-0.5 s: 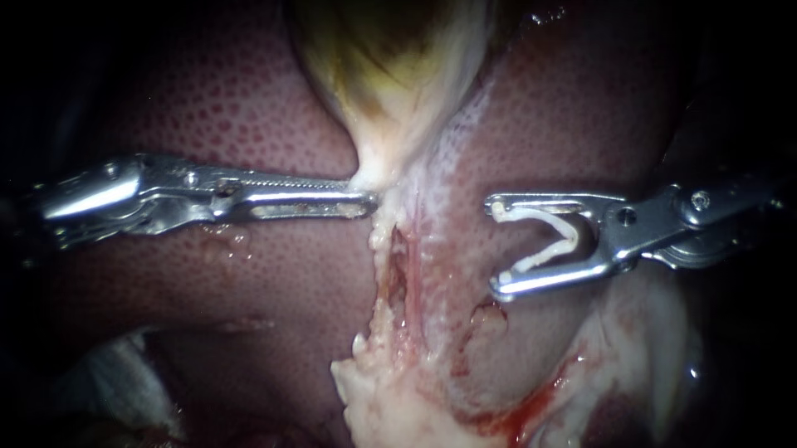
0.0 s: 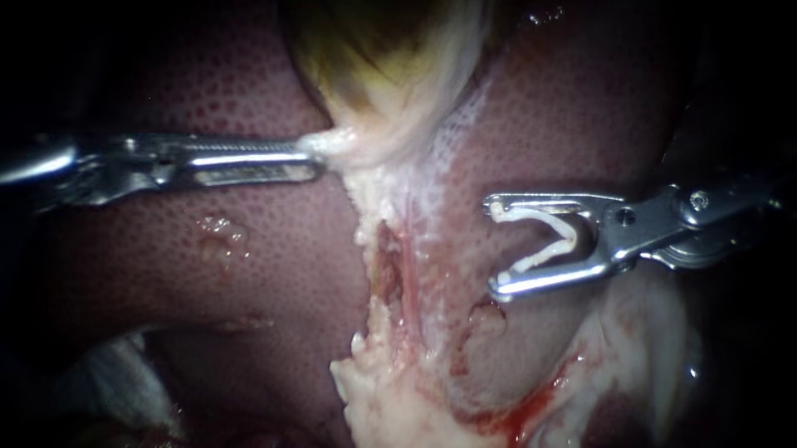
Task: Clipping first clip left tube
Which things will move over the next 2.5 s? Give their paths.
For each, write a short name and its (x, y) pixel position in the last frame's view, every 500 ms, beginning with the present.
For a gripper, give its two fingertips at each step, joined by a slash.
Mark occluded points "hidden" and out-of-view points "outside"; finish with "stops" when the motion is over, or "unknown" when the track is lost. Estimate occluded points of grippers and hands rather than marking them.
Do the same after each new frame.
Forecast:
white surgical clip: (537, 241) (468, 264) (399, 286) (350, 302) (345, 317) (337, 316)
yellow-green gallbladder: (385, 75) (378, 76) (371, 78) stops
left gripper: (321, 148)/(324, 165) (300, 141)/(304, 160) (279, 135)/(284, 154) stops
right gripper: (487, 203)/(492, 290) (428, 228)/(427, 307) (369, 254)/(361, 324) (316, 270)/(315, 341) (310, 289)/(313, 358) (299, 296)/(303, 342)

